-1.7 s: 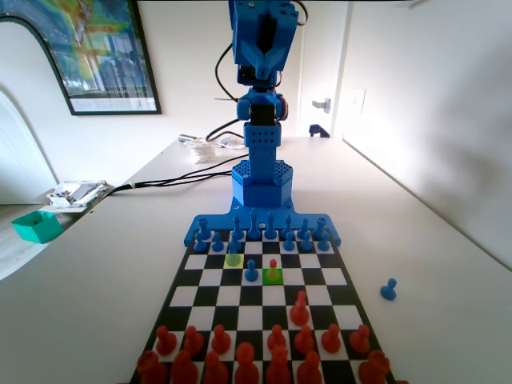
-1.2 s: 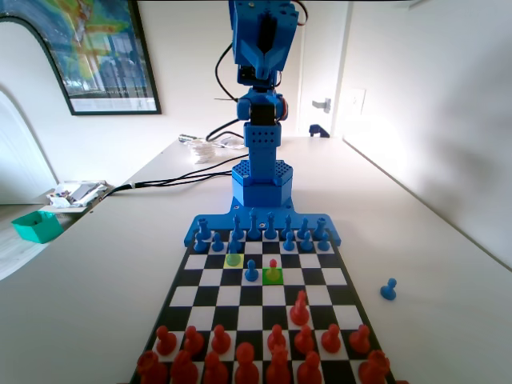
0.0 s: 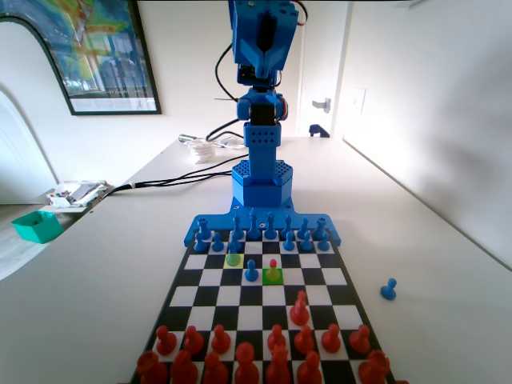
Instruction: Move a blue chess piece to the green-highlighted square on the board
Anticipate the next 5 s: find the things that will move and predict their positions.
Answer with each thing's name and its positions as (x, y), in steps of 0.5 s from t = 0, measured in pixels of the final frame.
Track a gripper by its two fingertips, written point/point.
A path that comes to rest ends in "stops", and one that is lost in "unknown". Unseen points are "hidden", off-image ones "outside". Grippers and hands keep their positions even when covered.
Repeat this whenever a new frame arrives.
red pawn: (273, 271) (273, 271) (273, 271) (273, 271) (273, 271) (273, 271) (272, 271) (272, 270) (249, 266) (207, 259) (151, 254)
gripper: (255, 95)/(255, 95) (260, 124)/(260, 124) (264, 176)/(264, 176) (268, 248)/(273, 249) (269, 268)/(281, 272) (267, 274)/(278, 278) (266, 281)/(278, 285) (266, 284)/(271, 285) (267, 284)/(269, 285) (199, 272)/(200, 273) (151, 260)/(151, 261)

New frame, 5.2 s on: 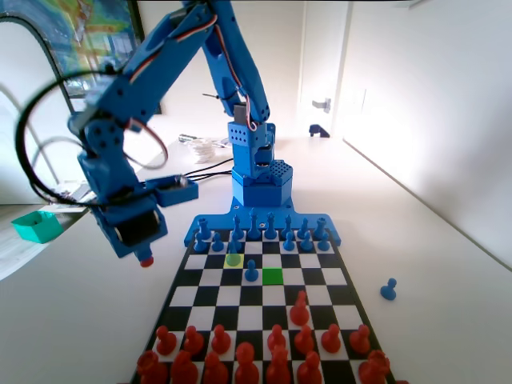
red pawn: (146, 258) (143, 270) stops
blue knight: (233, 255) (233, 255) (233, 255) (233, 255) (233, 255) (233, 255) (233, 256) (235, 255) (251, 251) (263, 256) (269, 267)
gripper: (146, 266)/(146, 267) (140, 280)/(143, 285) (148, 264)/(157, 272) (193, 238)/(207, 240) (226, 259)/(240, 259) (227, 266)/(239, 266) (227, 271)/(235, 271) (229, 270)/(231, 270) (241, 259)/(243, 259) (262, 268)/(263, 268) (265, 281)/(267, 281)

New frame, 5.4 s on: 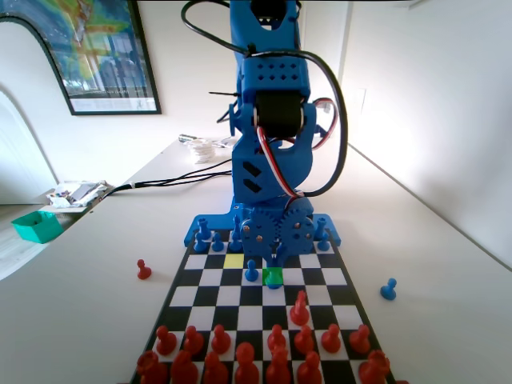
gripper: (268, 287)/(270, 287) (268, 285)/(269, 285) (268, 278)/(269, 278) (269, 279)/(277, 279) (269, 275)/(287, 275) (277, 204)/(280, 204) (267, 113)/(267, 113) (258, 117)/(258, 117) (257, 98)/(257, 98) stops

